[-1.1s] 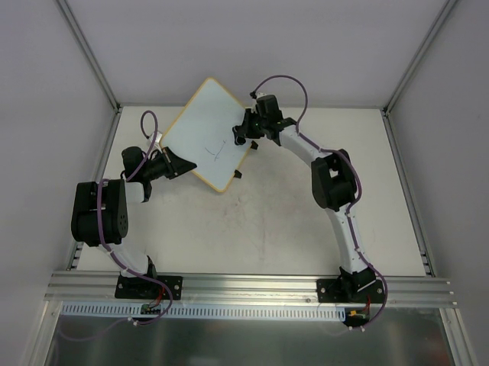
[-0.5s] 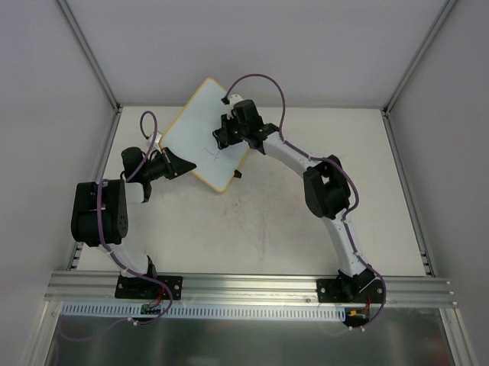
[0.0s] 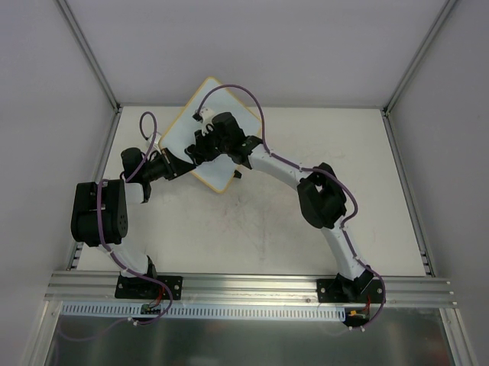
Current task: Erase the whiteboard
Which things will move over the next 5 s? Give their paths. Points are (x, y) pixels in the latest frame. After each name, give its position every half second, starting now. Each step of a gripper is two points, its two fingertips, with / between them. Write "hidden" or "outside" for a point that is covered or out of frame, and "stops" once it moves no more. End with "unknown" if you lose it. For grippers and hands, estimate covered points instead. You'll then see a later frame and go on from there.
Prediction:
small black eraser: (193, 155) (205, 153) (236, 147) (235, 149) (212, 157) (198, 162) (203, 161) (218, 158) (232, 157) (241, 153) (262, 150)
robot's right gripper: (193, 155)/(194, 154) (203, 152)/(204, 152) (238, 145)/(240, 145) (237, 146)/(239, 146) (209, 155)/(210, 155) (197, 162)/(198, 161) (201, 160)/(203, 160) (225, 156)/(226, 156) (232, 155)/(234, 156) (239, 154)/(240, 154) (261, 141)/(263, 141)

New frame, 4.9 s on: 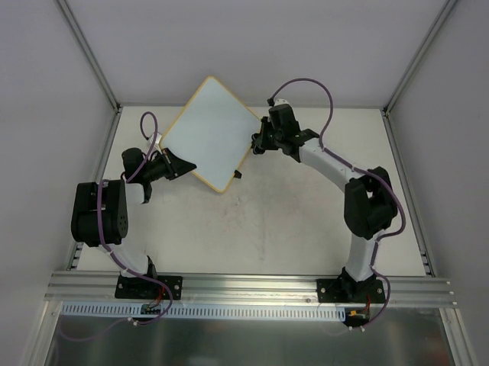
small black eraser: (258, 144) (277, 175) (287, 188) (289, 191) (289, 191) (289, 191) (289, 191) (289, 191) (289, 191) (289, 191) hidden
robot's left gripper: (197, 166)/(197, 166) (197, 166)/(197, 166) (196, 166)/(197, 166) (196, 166)/(197, 166) (196, 167)/(197, 167) (192, 170)/(199, 167) (191, 175)/(201, 171) (184, 173)/(194, 169) (179, 168)/(188, 165) (160, 178)/(175, 173) (147, 188)/(166, 182)
robot's right gripper: (258, 142)/(259, 142) (277, 171)/(278, 171) (283, 185)/(289, 184) (279, 190)/(294, 189) (278, 190)/(297, 189) (279, 191)/(297, 189) (279, 190)/(297, 189) (278, 189)/(297, 187) (277, 187)/(296, 186) (278, 182)/(297, 181) (277, 192)/(297, 189)

